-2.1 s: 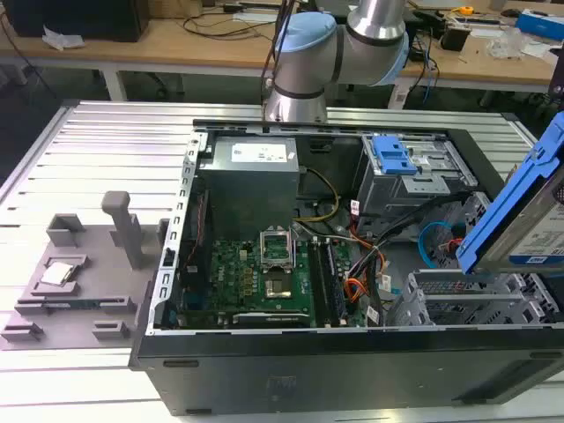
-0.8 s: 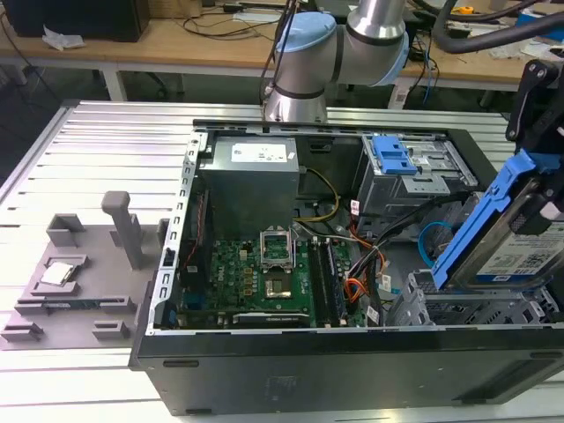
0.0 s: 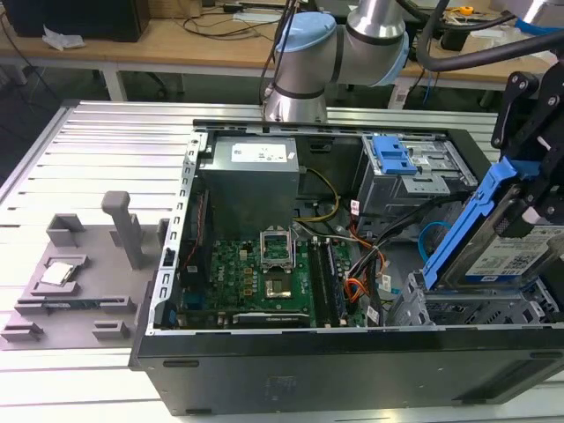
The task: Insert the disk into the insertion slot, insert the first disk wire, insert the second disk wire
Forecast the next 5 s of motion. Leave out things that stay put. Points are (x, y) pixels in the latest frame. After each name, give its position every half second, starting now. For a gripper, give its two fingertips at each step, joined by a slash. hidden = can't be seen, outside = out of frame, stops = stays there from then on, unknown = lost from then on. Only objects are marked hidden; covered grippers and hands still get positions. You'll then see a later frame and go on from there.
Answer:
hard disk in blue caddy: (515, 226) (508, 227) (502, 233) (495, 241) (489, 248) (483, 255) (476, 265) (466, 281) (458, 296) (455, 301) (455, 301)
gripper: (494, 208)/(508, 232) (486, 207)/(500, 230) (482, 211)/(495, 234) (477, 218)/(489, 241) (470, 228)/(482, 250) (465, 235)/(476, 257) (461, 240)/(472, 262) (461, 240)/(473, 263) (461, 239)/(473, 264) (465, 248)/(468, 254) (466, 251)/(467, 251)

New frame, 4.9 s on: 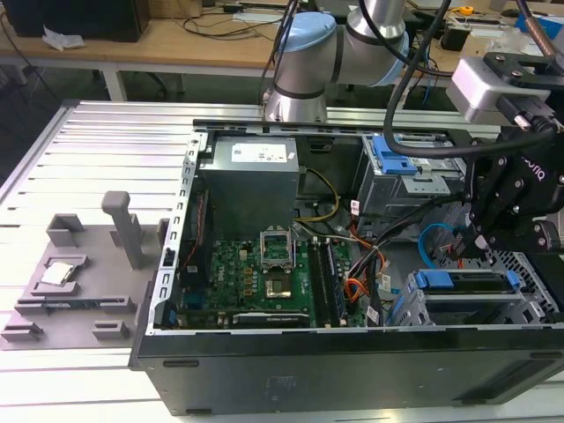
gripper: (466, 251)/(467, 251) (466, 251)/(467, 251) (471, 251)/(471, 252) (488, 249)/(488, 249) (491, 237)/(492, 237) (487, 234)/(487, 234) (484, 231)/(488, 239) (475, 229)/(483, 244) (470, 236)/(478, 250) (471, 239)/(477, 250) (472, 242)/(475, 247)

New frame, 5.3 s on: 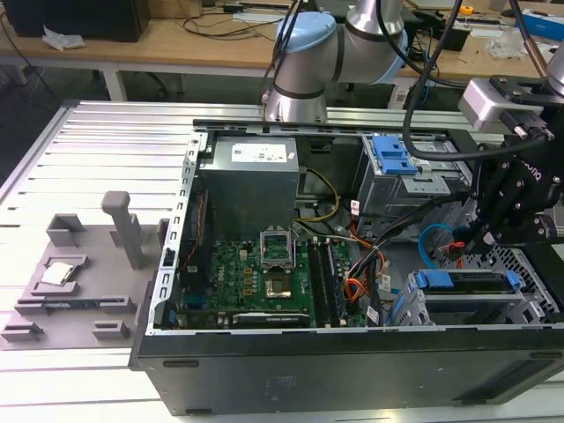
multicoloured power wire with black connector: (464, 248) (470, 256) (473, 261) (471, 261) (471, 262) stops
gripper: (473, 242)/(476, 247) (483, 251)/(486, 257) (484, 260)/(487, 266) (483, 261)/(486, 267) (482, 262)/(485, 269) (484, 264)/(487, 271) (484, 267)/(488, 274) (483, 265)/(489, 277) (490, 257)/(496, 269) (510, 243)/(510, 244) (515, 238)/(515, 238)

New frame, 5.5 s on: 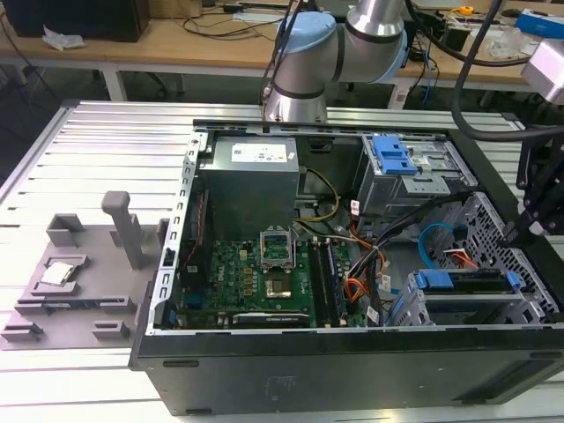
gripper: (515, 238)/(515, 238) (511, 231)/(519, 244) (502, 227)/(512, 243) (485, 219)/(495, 234) (468, 216)/(477, 231) (457, 220)/(466, 234) (454, 225)/(463, 239) (454, 226)/(464, 240) (459, 233)/(459, 233) stops

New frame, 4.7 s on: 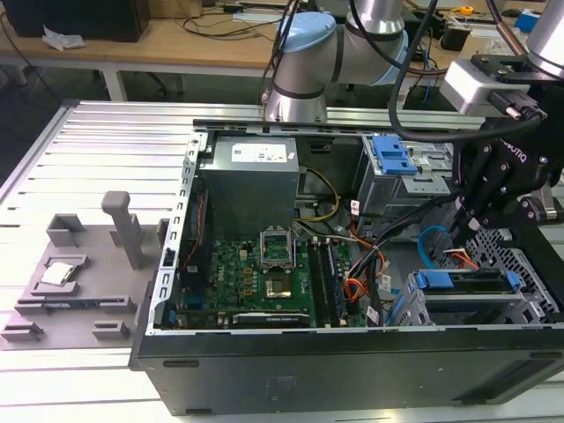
blue SATA data cable: (433, 240) (433, 240) (434, 240) (435, 242) (437, 244) (439, 246) (441, 249) stops
gripper: (459, 233)/(459, 233) (455, 228)/(462, 238) (456, 233)/(463, 243) (457, 236)/(462, 242) (458, 237)/(461, 241) (465, 250)/(468, 254) (467, 257)/(470, 262) (469, 260)/(472, 265) (471, 264)/(474, 268) stops

